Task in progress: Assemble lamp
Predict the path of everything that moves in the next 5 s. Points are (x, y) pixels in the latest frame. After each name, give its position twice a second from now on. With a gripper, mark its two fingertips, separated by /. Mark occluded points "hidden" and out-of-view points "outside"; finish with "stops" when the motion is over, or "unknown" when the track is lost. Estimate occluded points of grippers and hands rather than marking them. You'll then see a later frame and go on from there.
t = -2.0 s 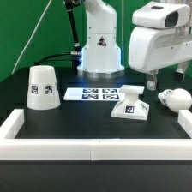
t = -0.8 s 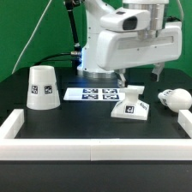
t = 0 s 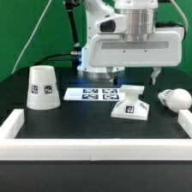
white lamp base: (131, 104) (131, 104) (131, 104) (130, 104) (134, 107) (145, 115) (160, 124) (167, 128) (171, 130) stops
gripper: (117, 85)/(148, 84) (117, 86)/(147, 87) (117, 92)/(146, 93) (120, 93)/(143, 94) (120, 93)/(143, 94) (133, 104)/(157, 103) (148, 112)/(174, 110) (159, 118)/(186, 115) (160, 118)/(187, 115) (158, 108)/outside (155, 79)/(187, 77)

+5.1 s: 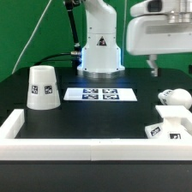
white lamp bulb: (176, 100) (176, 100) (176, 100) (176, 100) (176, 100) (176, 100) (176, 100) (176, 100) (176, 100) (175, 99) (173, 93)
gripper: (160, 76)/(190, 74) (164, 78)/(190, 76) (173, 80)/outside (173, 81)/outside (171, 86)/(190, 82) (169, 90)/(190, 85) (166, 94)/(187, 88) (167, 98)/(188, 92) (168, 106)/(189, 99) (169, 106)/(187, 101) (167, 99)/(185, 93)

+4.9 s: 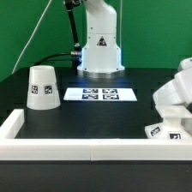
white lamp bulb: (175, 98) (167, 75) (162, 65) (166, 62) (168, 63) (168, 56) (169, 58) (168, 58) (172, 68) (174, 76) (174, 81)
gripper: (168, 103)/(186, 97) (157, 80)/(177, 74) (152, 69)/(173, 64) (154, 65)/(176, 61) (158, 61)/(180, 60) (157, 53)/(180, 52) (157, 54)/(181, 53) (158, 49)/(183, 50) (160, 60)/(186, 61) (163, 67)/(188, 67) (162, 72)/(186, 72)

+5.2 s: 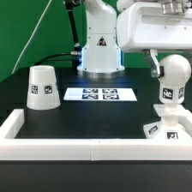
white lamp bulb: (174, 83) (174, 85) (174, 86) (174, 87) (173, 87) (173, 87) (172, 87) (172, 87) (174, 87) stops
gripper: (162, 76)/(186, 75) (165, 80)/(188, 79) (162, 80)/(190, 80) (162, 77)/(190, 77) (163, 73)/(190, 71) (159, 78)/(187, 72) (157, 82)/(185, 76) (159, 81)/(183, 77) (159, 79)/(190, 78) (160, 78)/(190, 80) (164, 77)/(190, 80)

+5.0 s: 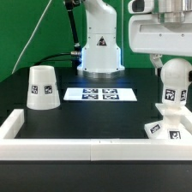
white lamp base: (171, 128) (169, 127) (169, 127) (169, 127) (169, 127) (169, 127) (169, 127) (169, 127) (168, 127) stops
white lamp bulb: (176, 87) (173, 87) (173, 88) (173, 88) (173, 88) (173, 88) (173, 88) (173, 88) (172, 88) (171, 89) (171, 89)
gripper: (164, 77)/(190, 80) (165, 77)/(186, 82) (160, 76)/outside (158, 78)/outside (158, 79)/outside (162, 80)/(188, 74) (170, 83)/(179, 75) (175, 86)/(172, 76) (173, 85)/(172, 77) (163, 85)/(177, 79) (159, 84)/(183, 80)

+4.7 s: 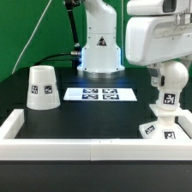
white lamp base: (166, 128) (167, 128) (169, 128) stops
white lamp bulb: (170, 89) (171, 89) (172, 89) (173, 89) (173, 89) (174, 90) stops
gripper: (161, 85)/(179, 79) (158, 84)/(184, 80) (156, 84)/(188, 81) (158, 83)/(190, 82) (161, 81)/(189, 82) (169, 80)/(189, 85) (169, 80)/outside (161, 82)/outside (157, 83)/outside (158, 84)/(190, 79) (167, 85)/(186, 78)

